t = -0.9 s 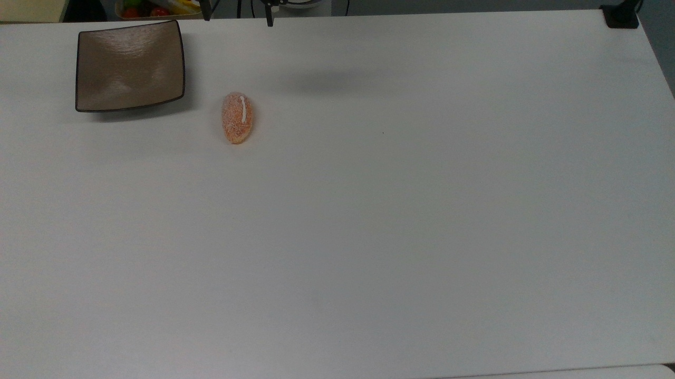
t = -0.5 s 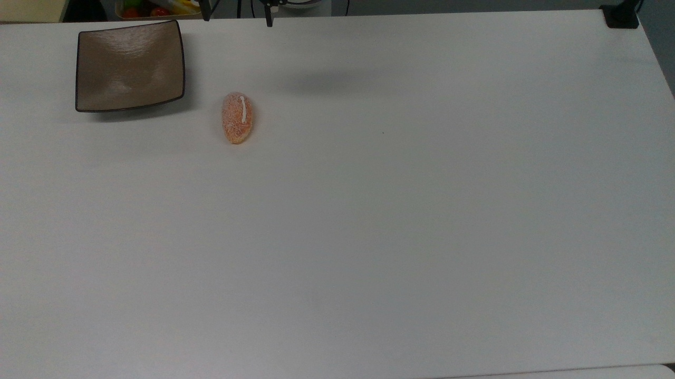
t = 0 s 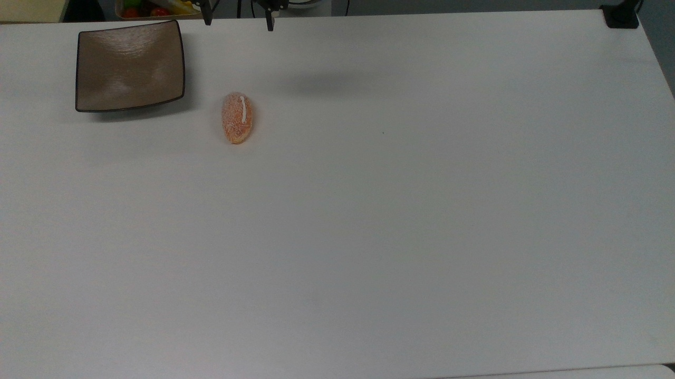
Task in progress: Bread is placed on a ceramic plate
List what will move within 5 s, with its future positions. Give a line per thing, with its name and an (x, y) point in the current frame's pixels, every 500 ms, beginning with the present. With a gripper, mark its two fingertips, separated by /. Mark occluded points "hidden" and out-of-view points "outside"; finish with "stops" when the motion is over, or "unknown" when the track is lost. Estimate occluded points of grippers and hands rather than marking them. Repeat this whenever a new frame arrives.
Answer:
oval bread roll: (237, 118) (237, 118) (237, 118) (237, 118) (237, 118) (235, 117) (226, 114) (203, 105) (161, 89) (135, 76) (136, 76)
gripper: (211, 21)/(267, 26) (221, 49)/(273, 54) (216, 91)/(263, 98) (196, 111)/(239, 120) (199, 114)/(242, 122) (213, 114)/(253, 120) (221, 116)/(243, 119) (192, 104)/(214, 109) (131, 76)/(153, 84) (129, 73)/(151, 80) (114, 64)/(148, 74)

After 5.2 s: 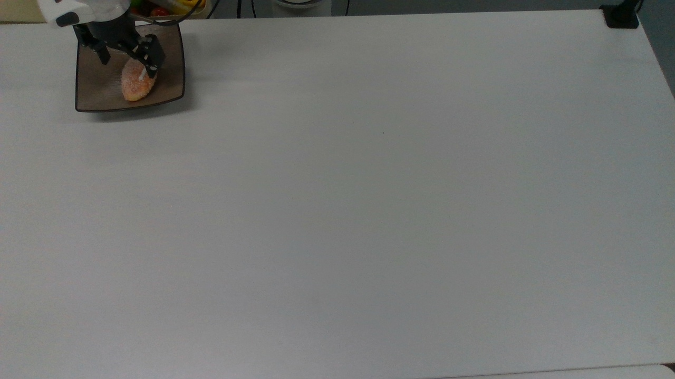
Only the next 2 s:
gripper: (109, 61)/(152, 73) (100, 50)/(145, 63) (121, 26)/(171, 35) (197, 16)/(252, 22) (218, 18)/(274, 23)

